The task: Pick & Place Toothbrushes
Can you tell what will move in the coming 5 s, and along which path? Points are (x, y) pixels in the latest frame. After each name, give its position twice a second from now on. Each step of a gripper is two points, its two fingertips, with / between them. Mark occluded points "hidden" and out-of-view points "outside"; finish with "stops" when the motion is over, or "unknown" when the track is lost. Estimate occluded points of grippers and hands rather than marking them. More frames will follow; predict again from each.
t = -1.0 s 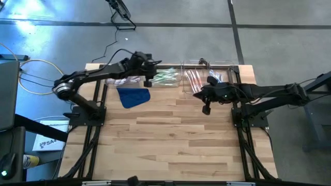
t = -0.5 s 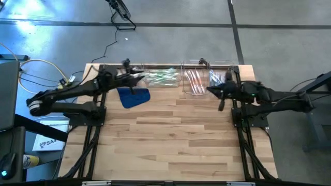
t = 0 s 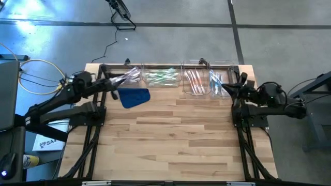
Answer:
robot's left gripper: (126, 74)/(127, 78) (114, 76)/(116, 80) (108, 77)/(110, 81) (119, 77)/(121, 81) (123, 82)/(125, 85) (126, 88)/(128, 92) (127, 88)/(128, 92) (127, 89)/(128, 93) (125, 91)/(126, 95) (128, 96)/(128, 100) (127, 93)/(127, 97)
robot's right gripper: (221, 85)/(221, 85) (225, 85)/(225, 85) (228, 85)/(228, 85) (225, 86)/(225, 86) (216, 90)/(216, 90) (216, 90)/(216, 90) (214, 93)/(214, 93) (209, 100)/(209, 100) (207, 107)/(207, 107) stops

